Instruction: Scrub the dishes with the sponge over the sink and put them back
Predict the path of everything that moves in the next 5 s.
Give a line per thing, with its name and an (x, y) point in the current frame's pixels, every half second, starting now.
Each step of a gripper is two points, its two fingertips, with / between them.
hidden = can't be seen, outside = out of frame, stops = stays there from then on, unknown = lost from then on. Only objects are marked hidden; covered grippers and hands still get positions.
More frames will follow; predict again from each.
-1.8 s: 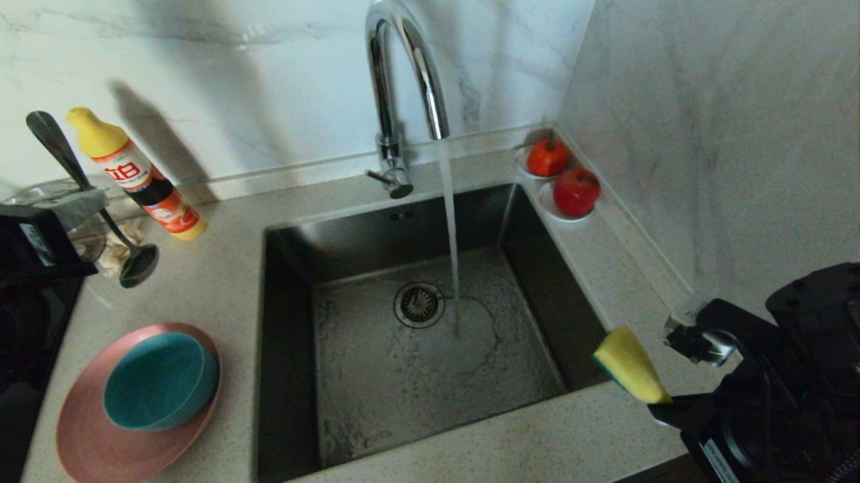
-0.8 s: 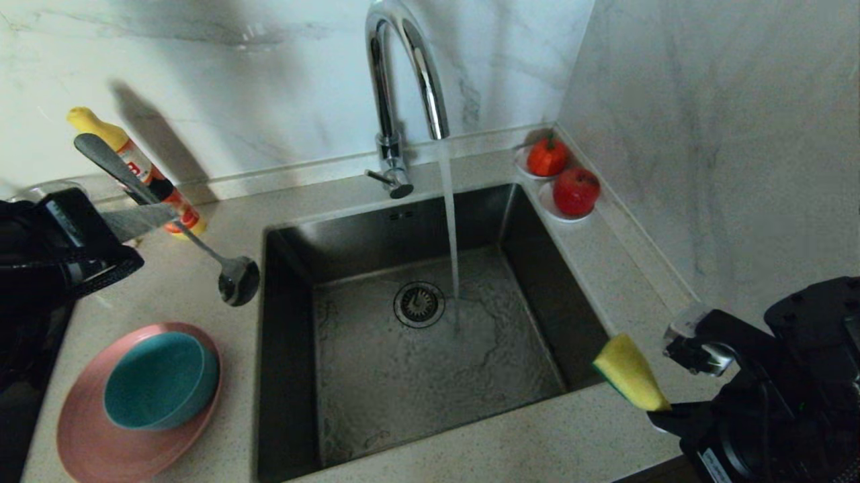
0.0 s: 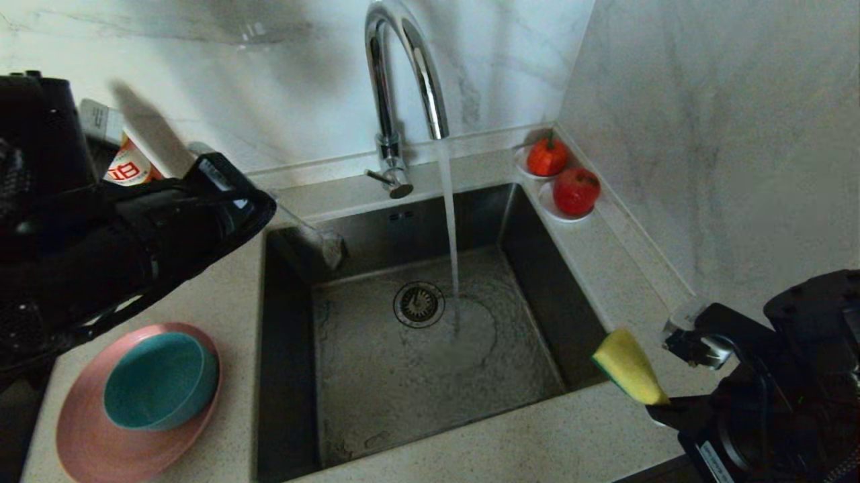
metal spoon: (270, 204) (324, 180) (363, 171) (389, 174) (405, 179) (403, 179) (380, 177) (340, 172) (253, 157) (148, 165) (73, 177)
yellow-green sponge: (629, 368) (633, 363) (635, 360) (635, 361) (636, 359) (636, 359) (637, 359) (639, 359) (642, 360) (647, 362) (652, 367)
robot's left gripper: (269, 203)/(270, 203) (319, 174)/(320, 173) (359, 164)/(359, 163) (384, 167)/(384, 166) (397, 165)/(398, 164) (399, 173)/(399, 173) (390, 169)/(391, 168) (348, 177)/(348, 176) (253, 161)/(254, 160) (153, 150)/(154, 150) (54, 165)/(56, 164)
robot's right gripper: (653, 404)/(654, 403) (655, 397)/(656, 396) (658, 396)/(659, 395) (658, 397)/(660, 396) (658, 395)/(660, 395) (659, 394)/(660, 393) (659, 393)/(660, 392) (661, 393)/(662, 392) (663, 396)/(665, 395) (667, 398)/(669, 397) (674, 404)/(675, 403)

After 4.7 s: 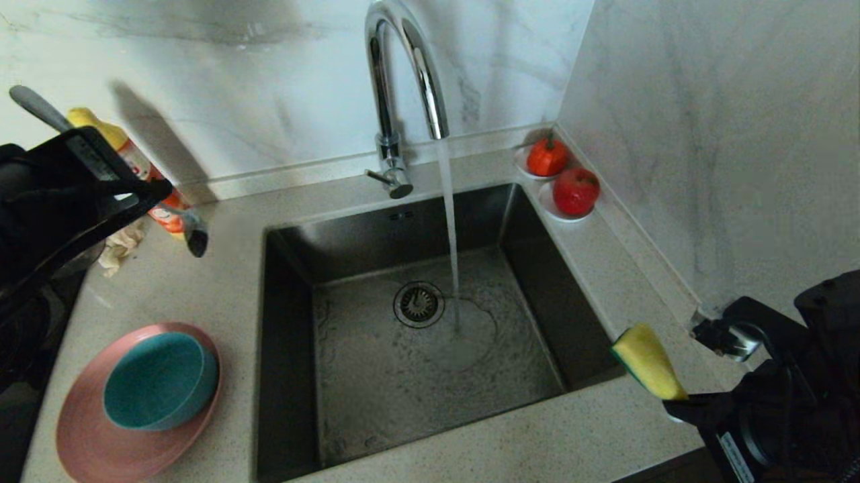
metal spoon: (114, 172) (55, 175) (9, 156) hidden hidden hidden hidden (20, 204) (18, 211) (16, 220) (22, 219)
yellow-green sponge: (649, 364) (653, 369) (653, 373) (649, 370) (645, 367) (641, 367) (636, 369) (632, 371) stops
robot's left gripper: (121, 175)/(123, 174) (15, 141)/(16, 141) outside outside outside outside outside outside outside outside outside
robot's right gripper: (670, 400)/(672, 399) (673, 405)/(674, 404) (674, 410)/(675, 409) (673, 409)/(674, 408) (671, 407)/(672, 406) (658, 398)/(660, 397) (657, 401)/(658, 401) (654, 405)/(655, 404) stops

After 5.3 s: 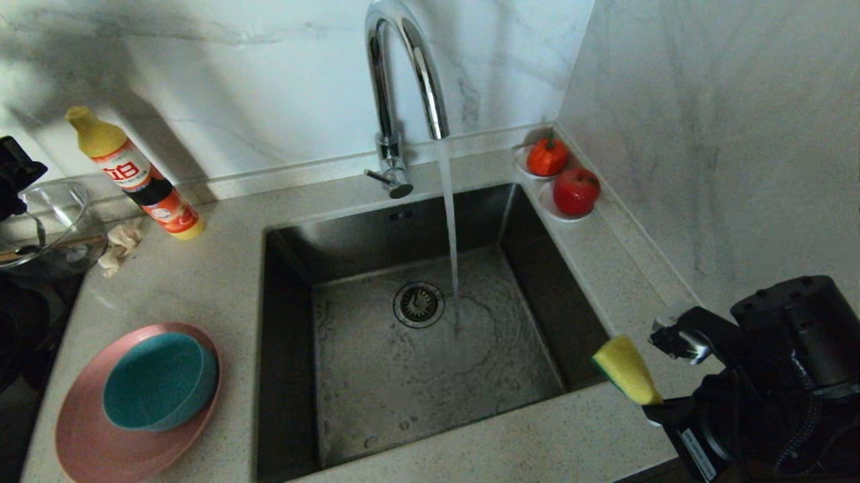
metal spoon: (26, 219) (29, 243) (23, 250) (23, 250) (23, 250) (23, 250) (23, 250) (23, 250) hidden hidden hidden
robot's left gripper: outside outside/(3, 116) outside outside outside/(38, 257) (2, 366)/(106, 332) (35, 384)/(132, 351) (54, 383)/(146, 347) (72, 385)/(160, 347) (70, 384)/(158, 345) (81, 387)/(165, 344)

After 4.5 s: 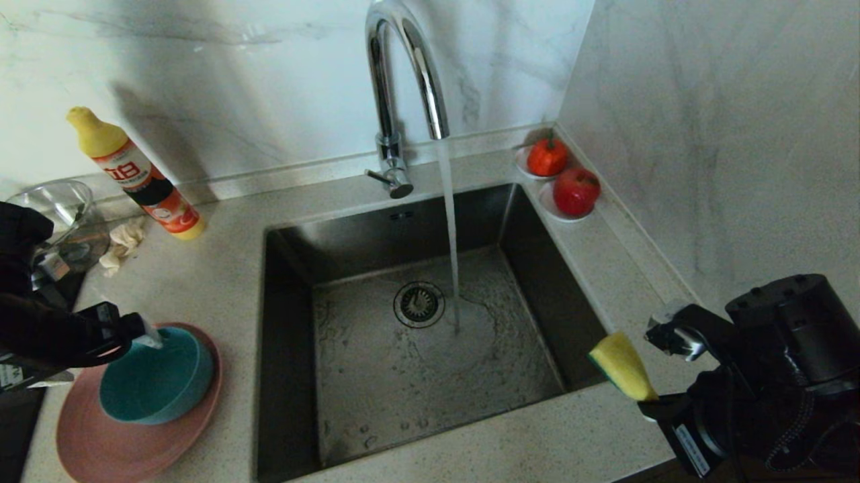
teal bowl: (156, 376) (152, 371) (148, 366) (146, 345) (145, 315) (157, 290) (222, 284) (286, 278) (341, 275) (380, 275) (409, 269)
pink plate: (138, 404) (138, 404) (138, 404) (143, 394) (152, 377) (159, 364) stops
yellow-green sponge: (622, 368) (623, 369) (623, 370) (624, 371) (624, 371) (626, 371) (629, 368) (633, 364) (637, 365) (639, 374) (642, 382)
robot's left gripper: (69, 383)/(158, 345) (81, 387)/(165, 345) (91, 381)/(156, 347) (124, 361)/(126, 360) (118, 354)/(120, 353) (117, 311)/(119, 310) (162, 272)/(164, 271) (247, 277)/(249, 276) (323, 292)/(325, 292) (353, 293)/(355, 293) (373, 286)/(375, 285)
robot's right gripper: (646, 402)/(647, 401) (646, 403)/(647, 403) (646, 403)/(647, 403) (647, 404)/(648, 403) (647, 404)/(648, 403) (646, 404)/(647, 403) (646, 399)/(648, 398) (652, 396)/(653, 395) (657, 400)/(658, 399) (659, 411)/(660, 410) (660, 418)/(661, 418)

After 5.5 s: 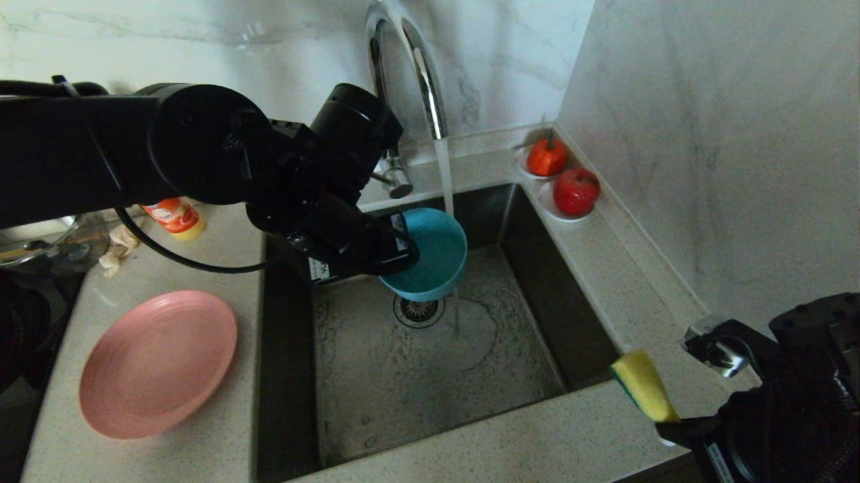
teal bowl: (422, 255) (430, 246) (433, 244) (423, 249) (389, 259) (355, 269) (322, 263) (291, 234) (259, 204) (253, 202) (242, 205)
yellow-green sponge: (644, 389) (645, 389) (645, 389) (646, 391) (649, 397) (651, 403) (655, 407) (661, 409) stops
robot's left gripper: (385, 272)/(386, 272) (398, 260)/(399, 260) (399, 261)/(401, 261) (401, 263)/(402, 262) (399, 267)/(401, 266) (339, 293)/(341, 293) (275, 257)/(277, 257) (249, 216)/(251, 217) (226, 169)/(229, 171) (218, 141)/(220, 143) (209, 152)/(211, 154)
robot's right gripper: (662, 423)/(664, 423) (663, 425)/(665, 424) (663, 425)/(664, 425) (663, 425)/(664, 425) (664, 428)/(666, 427) (668, 429)/(669, 429) (675, 445)/(676, 444) (680, 448)/(681, 447) (683, 448)/(684, 447) (685, 447)/(686, 446) (679, 440)/(680, 439)

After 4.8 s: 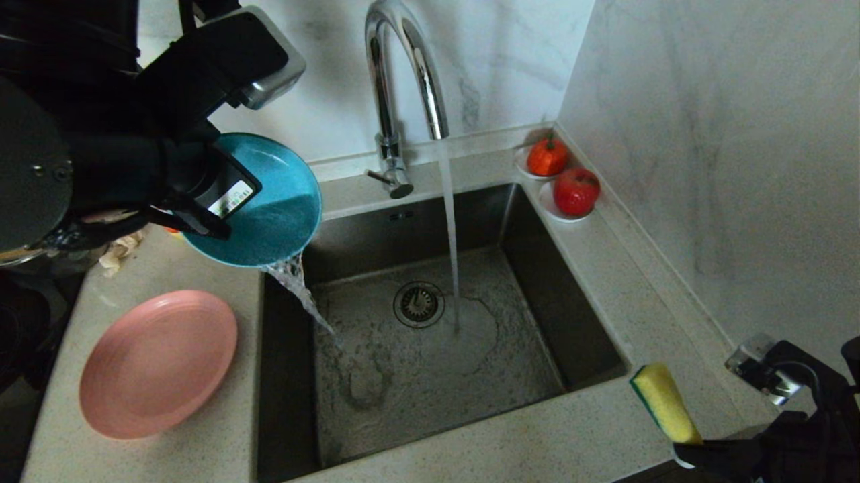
teal bowl: (250, 201) (230, 210) (218, 240) (212, 279) hidden hidden hidden (218, 256) (235, 222) (261, 172) (287, 121)
robot's left gripper: (217, 153)/(219, 155) (186, 149)/(188, 152) (193, 201)/(195, 203) (181, 247)/(183, 249) (189, 275)/(190, 277) (190, 291)/(191, 294) (189, 293)/(190, 295) (168, 250)/(170, 252) (200, 183)/(202, 185) (218, 176)/(220, 178) (233, 93)/(236, 95)

